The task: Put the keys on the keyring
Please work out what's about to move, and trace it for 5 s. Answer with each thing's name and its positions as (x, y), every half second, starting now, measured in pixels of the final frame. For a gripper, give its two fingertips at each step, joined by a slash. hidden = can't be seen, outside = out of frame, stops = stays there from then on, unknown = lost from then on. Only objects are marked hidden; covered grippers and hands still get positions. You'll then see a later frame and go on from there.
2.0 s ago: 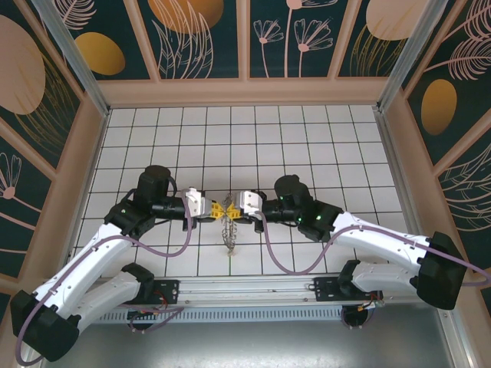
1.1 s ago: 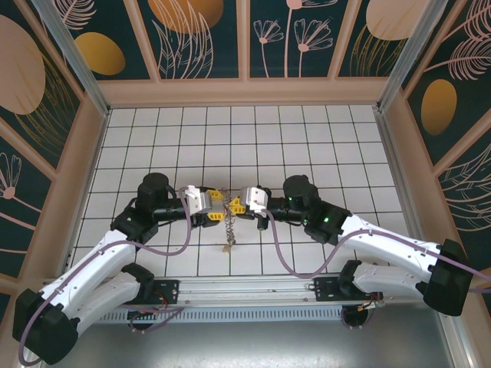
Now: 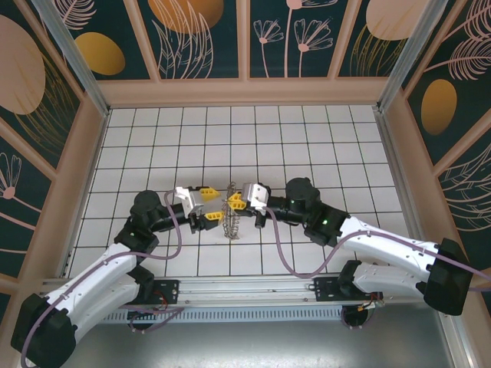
metal disc with keyrings: (231, 212) (227, 214) (222, 212) (220, 211) (224, 213) (228, 214) (222, 211) (220, 197) (221, 175) (219, 157) (224, 158)
key with red tag: (226, 202) (222, 204) (219, 204) (217, 201) (217, 199) (219, 201) (219, 196) (218, 180) (217, 153) (212, 137) (219, 140)
key with yellow tag: (234, 238) (217, 243) (209, 241) (220, 241) (222, 239) (220, 240) (213, 240) (213, 227) (221, 205) (221, 185) (217, 181)
robot's left gripper: (220, 195)/(225, 212) (219, 192)/(224, 206) (218, 194)/(223, 207) (218, 193)/(223, 204) (221, 199)/(221, 200) (220, 198)/(220, 199) (215, 196)/(216, 197) (215, 174)/(215, 174) (213, 142)/(213, 142) (205, 124)/(204, 125) (210, 128)/(210, 128)
robot's right gripper: (229, 202)/(229, 202) (225, 205)/(225, 204) (224, 202)/(224, 202) (221, 201)/(221, 201) (221, 201)/(221, 201) (228, 203)/(228, 203) (225, 202)/(225, 202) (239, 204)/(242, 195) (269, 192)/(280, 178) (284, 182)/(300, 170) (291, 182)/(311, 172)

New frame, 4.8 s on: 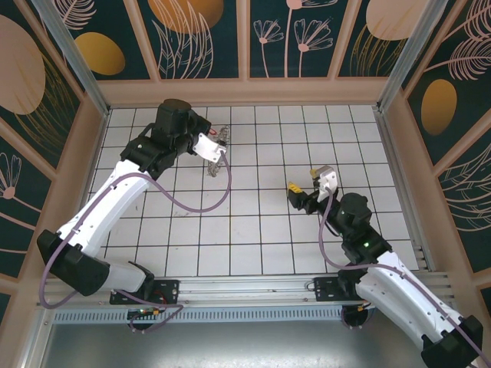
metal disc with keyrings: (219, 151) (231, 169) (288, 198) (290, 205) (268, 202) (256, 198) (246, 194) (241, 192) stops
key with red tag: (213, 133) (227, 151) hidden hidden hidden hidden hidden (209, 190) stops
key with yellow tag: (214, 172) (222, 195) (292, 234) (302, 222) (289, 218) (278, 216) (267, 215) (260, 214) stops
robot's left gripper: (206, 125)/(206, 126) (223, 147)/(223, 147) (277, 168)/(277, 169) (281, 189)/(281, 190) (237, 194)/(237, 195) (220, 187)/(221, 188) (188, 177)/(196, 185) (152, 157)/(181, 166) (148, 176)/(176, 179) (139, 163)/(168, 163) (131, 169)/(159, 165)
robot's right gripper: (291, 183)/(310, 172) (292, 183)/(311, 173) (310, 176)/(333, 170) (348, 175)/(372, 180) (329, 177)/(353, 177) (325, 178)/(348, 176) (329, 177)/(352, 176) (331, 168)/(362, 169) (332, 173)/(360, 175) (326, 178)/(352, 179) (331, 164)/(356, 167)

